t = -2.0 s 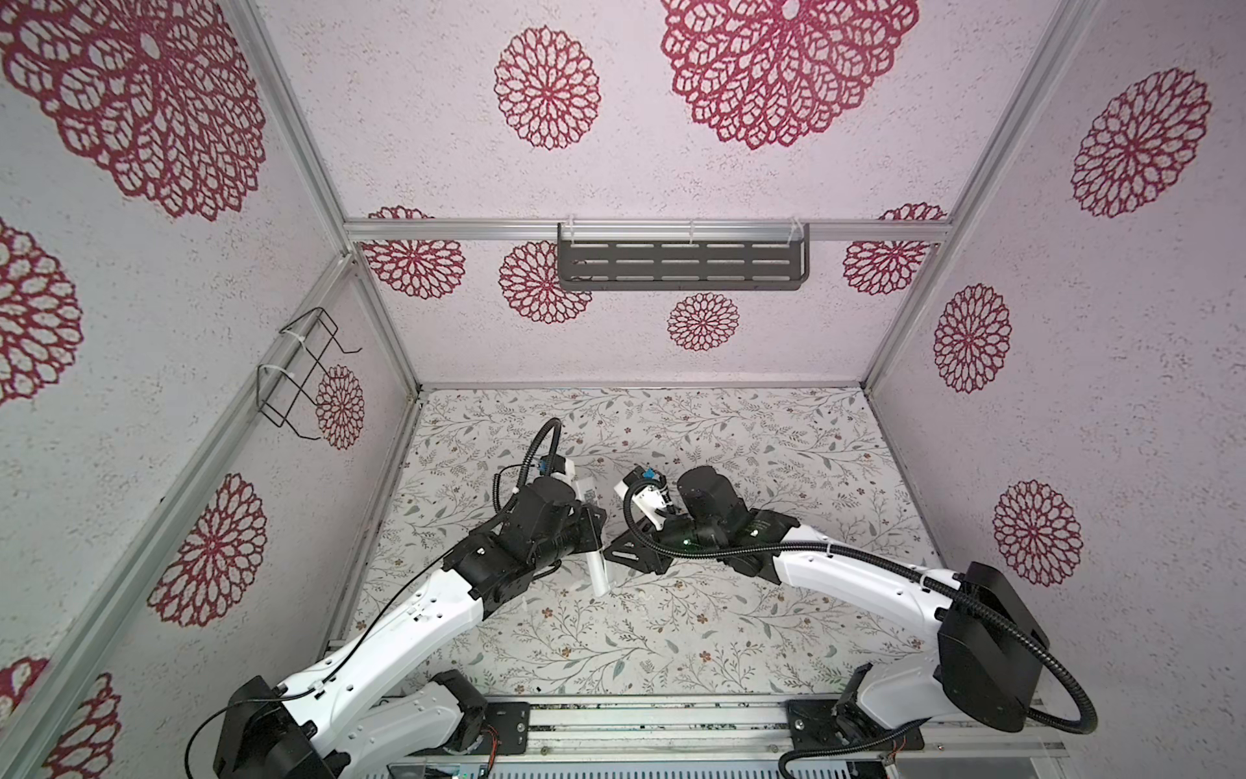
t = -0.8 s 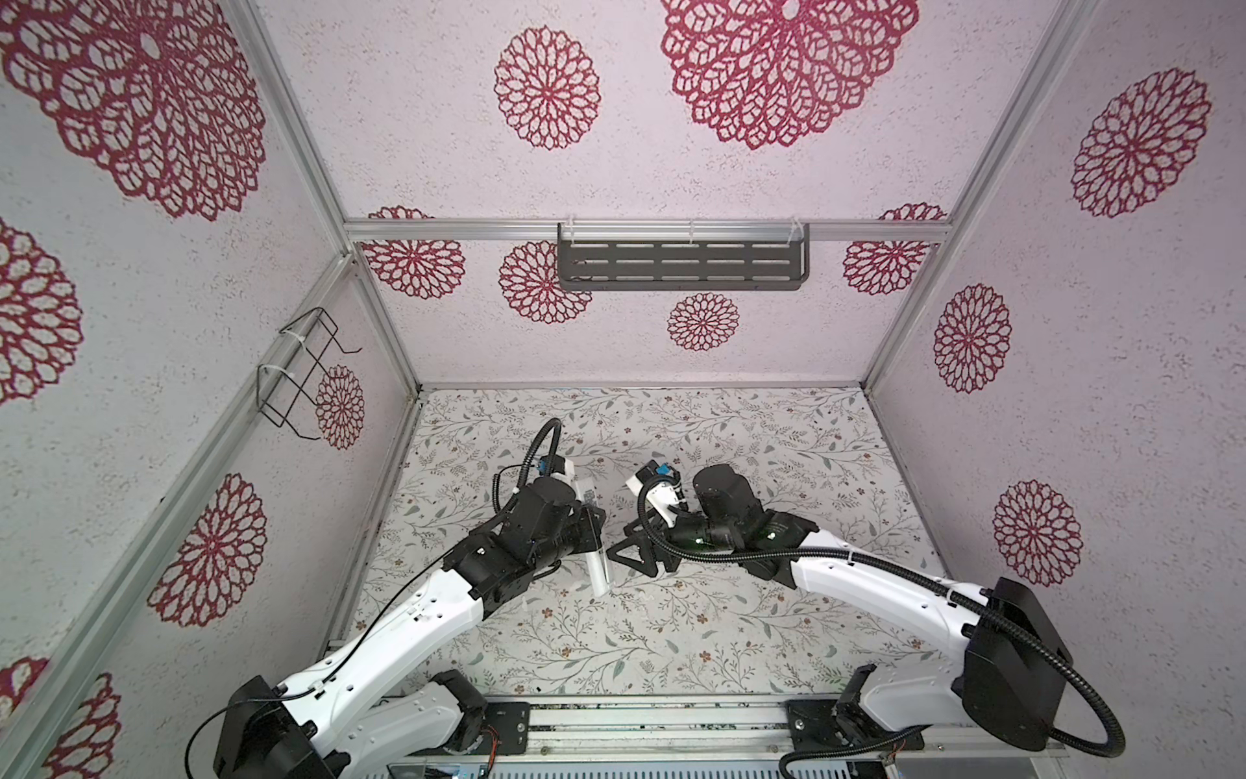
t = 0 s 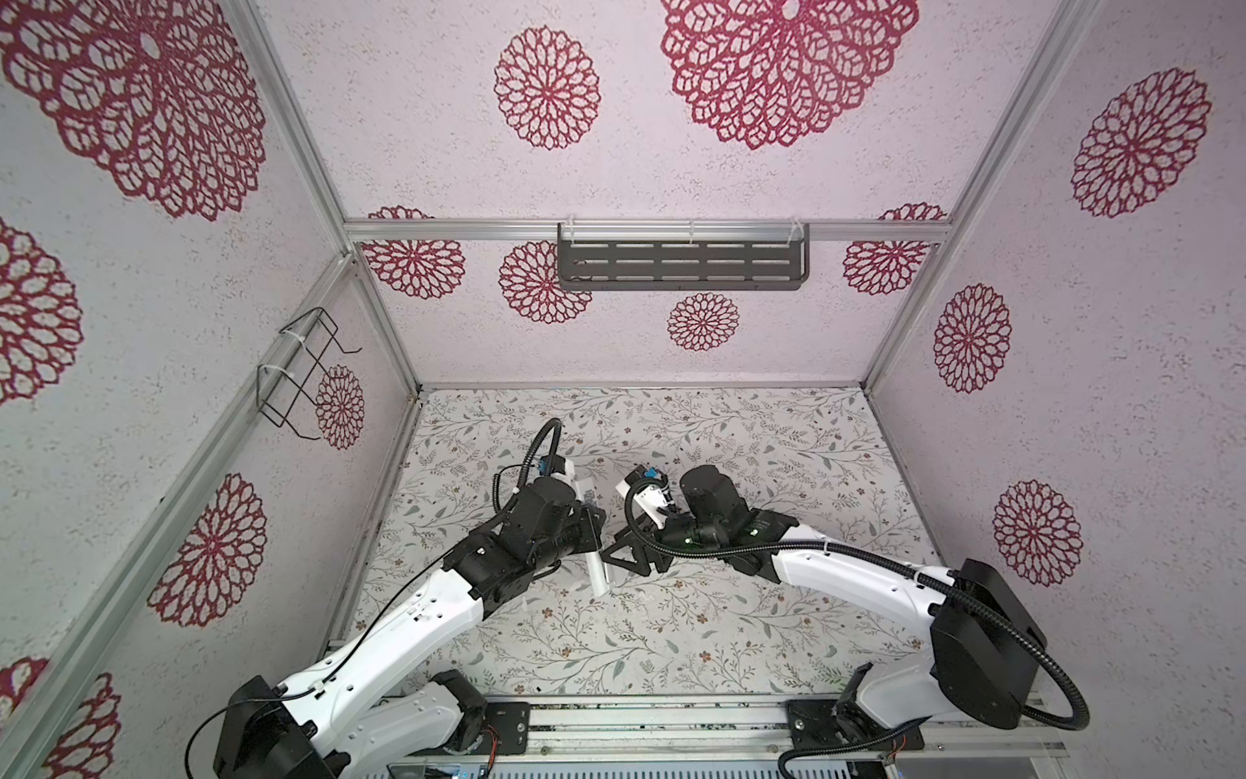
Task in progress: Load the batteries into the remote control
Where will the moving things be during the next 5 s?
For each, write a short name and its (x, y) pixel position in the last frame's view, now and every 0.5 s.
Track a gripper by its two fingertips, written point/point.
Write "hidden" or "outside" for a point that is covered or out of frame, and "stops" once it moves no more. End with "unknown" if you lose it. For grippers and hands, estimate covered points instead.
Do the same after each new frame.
white remote control: (594, 543) (594, 543) (594, 543) (594, 543) (594, 543) (594, 543) (593, 543) (585, 543) (574, 545) stops
white battery cover: (602, 569) (602, 569) (602, 569) (602, 569) (602, 569) (602, 569) (603, 567) (622, 558) (637, 567) (650, 577) (656, 573)
robot's left gripper: (594, 517)/(604, 515) (594, 517)/(604, 515) (594, 517)/(604, 515) (594, 517)/(604, 515) (594, 517)/(604, 516) (594, 518)/(603, 516) (592, 517)/(602, 515) (581, 519)/(591, 516) (568, 519)/(577, 516) stops
robot's right gripper: (603, 555)/(616, 538) (600, 552)/(609, 539) (599, 552)/(606, 542) (599, 551)/(605, 543) (598, 550)/(603, 543) (599, 551)/(603, 544) (601, 548)/(605, 541) (617, 536)/(623, 529) (635, 554)/(642, 547) (647, 570)/(654, 563) (650, 570)/(657, 564)

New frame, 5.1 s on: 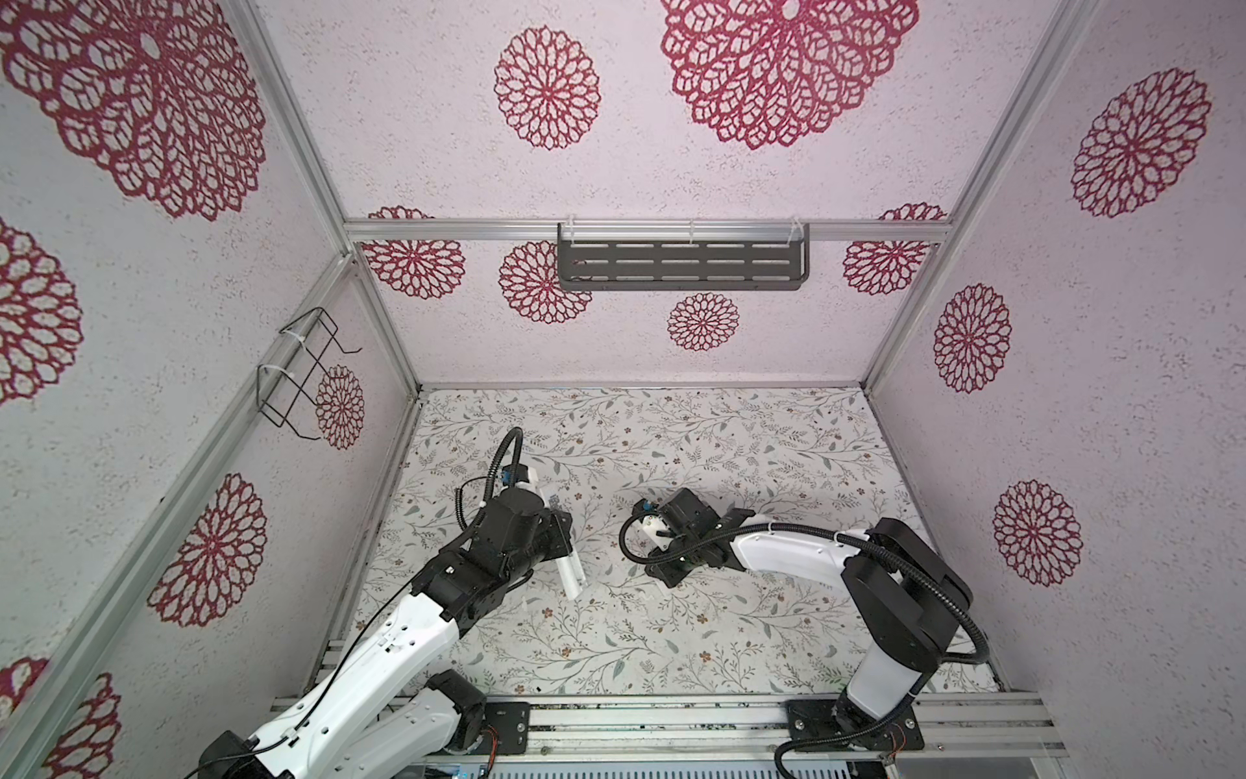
white remote control: (565, 547) (565, 547) (585, 544) (601, 540) (602, 534) (596, 531) (589, 531) (583, 529) (580, 524) stops
small black battery: hidden hidden (676, 508) (676, 508) (676, 508) (674, 507) (674, 516) (668, 526) (655, 525) (641, 523) (629, 526)
robot's left gripper: (559, 521)/(569, 518) (558, 521)/(568, 518) (586, 523)/(595, 521) (606, 518)/(614, 517) (607, 514)/(614, 513) (599, 512)/(606, 511) (591, 517)/(598, 515) (583, 516)/(590, 514) (583, 503)/(590, 501) stops
robot's right gripper: (649, 570)/(657, 564) (644, 570)/(661, 555) (671, 537)/(691, 524) (693, 514)/(710, 504) (681, 514)/(696, 504) (677, 508)/(683, 504) (673, 512)/(677, 509) (672, 531)/(675, 528) (659, 525)/(661, 522) (646, 526)/(648, 524) (632, 533)/(634, 531)

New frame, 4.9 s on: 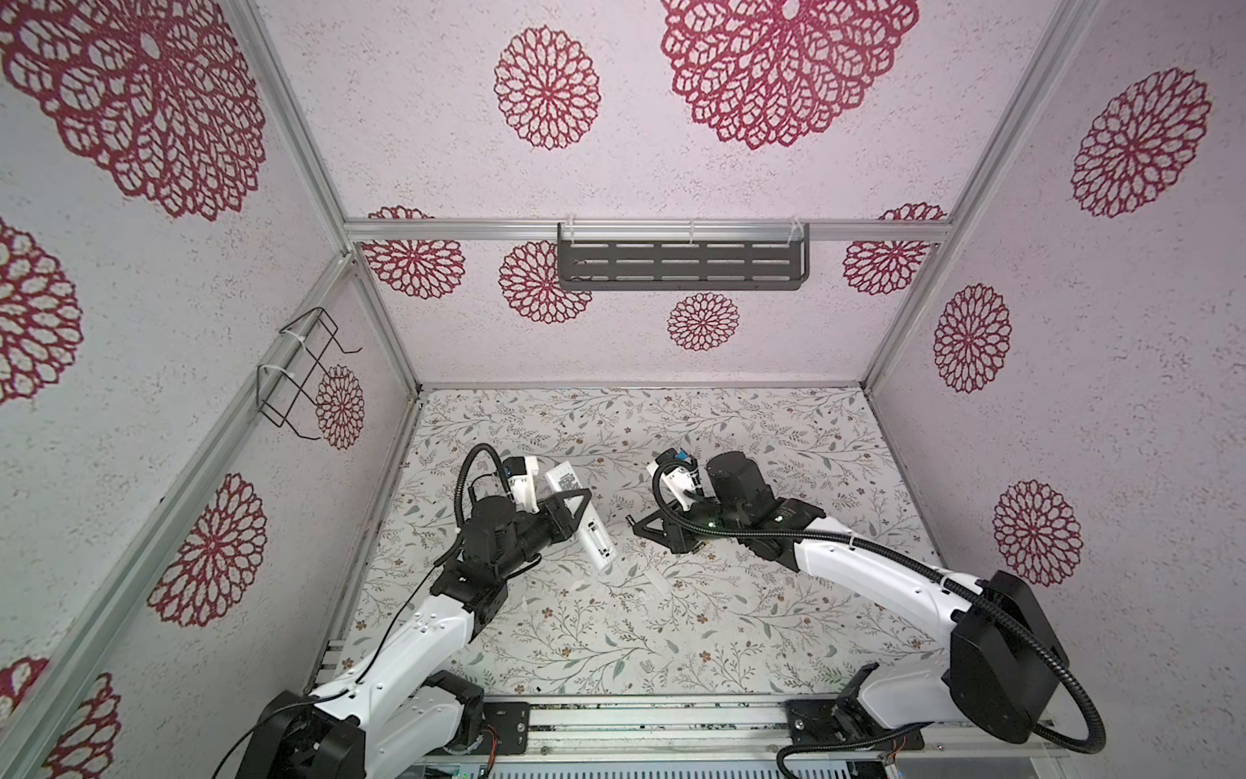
small black battery: (631, 522) (626, 538) (621, 549) (616, 551) (611, 549) (611, 548) (610, 548) stops
robot's left gripper: (583, 495)/(589, 493) (586, 502)/(591, 499) (587, 509)/(592, 504) (589, 513)/(593, 508) stops
robot's right gripper: (635, 530)/(637, 528) (627, 544)/(630, 542) (624, 555)/(627, 553) (619, 558)/(622, 556) stops

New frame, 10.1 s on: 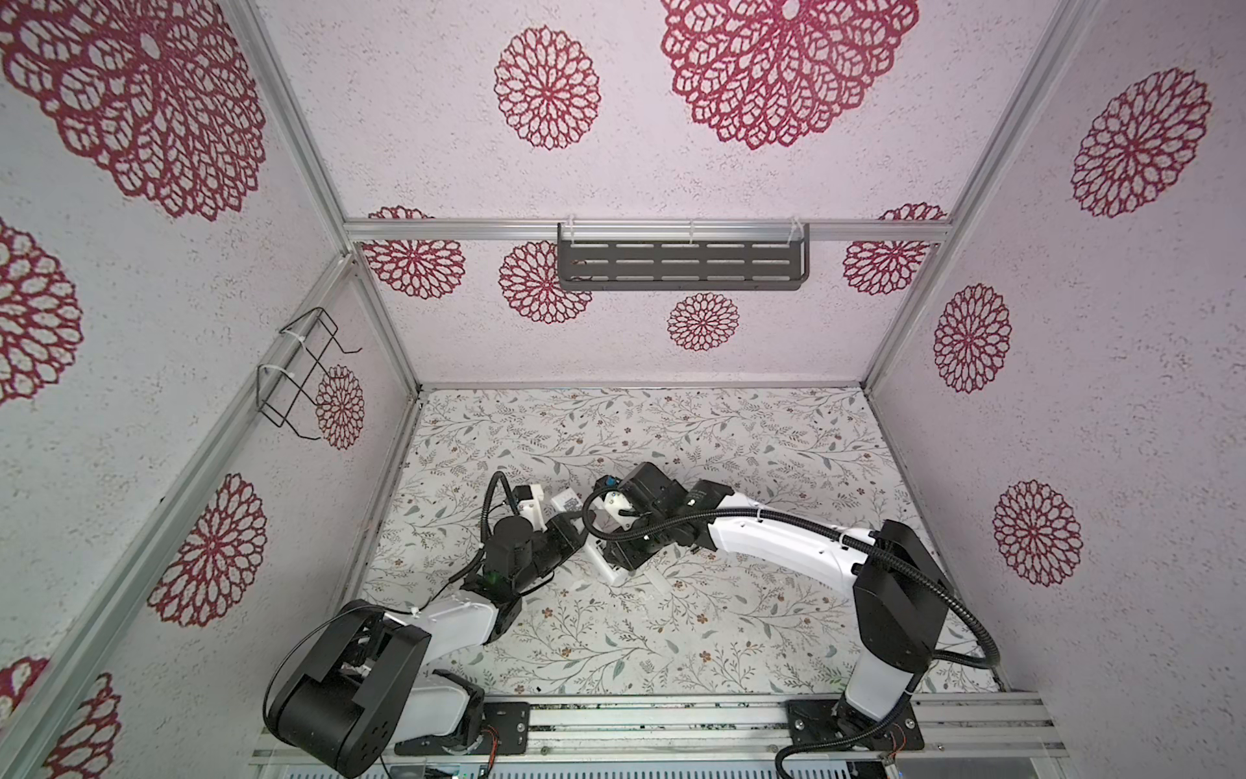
robot's left gripper: (589, 520)/(594, 515) (592, 522)/(596, 518) (598, 523)/(603, 519) (609, 524)/(614, 521) stops
robot's right gripper: (606, 558)/(617, 550) (608, 543)/(620, 532) (643, 568)/(649, 547) (646, 588)/(647, 562) (634, 600)/(633, 582) (629, 599)/(628, 584) (625, 597)/(624, 583) (625, 597)/(624, 585) (624, 594)/(623, 586) (621, 590)/(621, 584) (616, 587)/(616, 584)

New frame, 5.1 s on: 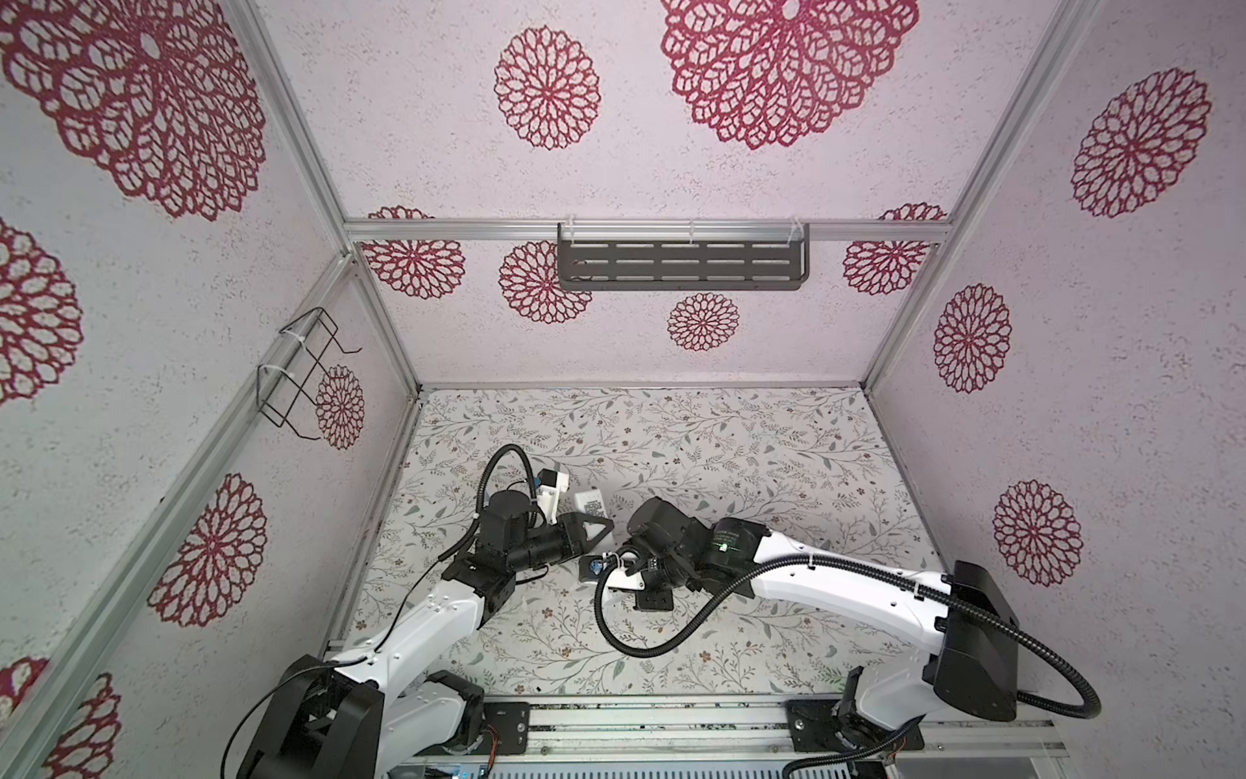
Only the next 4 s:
robot's right gripper: (616, 586)/(615, 583) (617, 583)/(617, 581) (616, 567)/(616, 565) (624, 564)/(630, 549) (613, 552)/(631, 536) (609, 570)/(629, 553) (609, 569)/(624, 556) (610, 570)/(621, 561) (609, 569)/(615, 564)

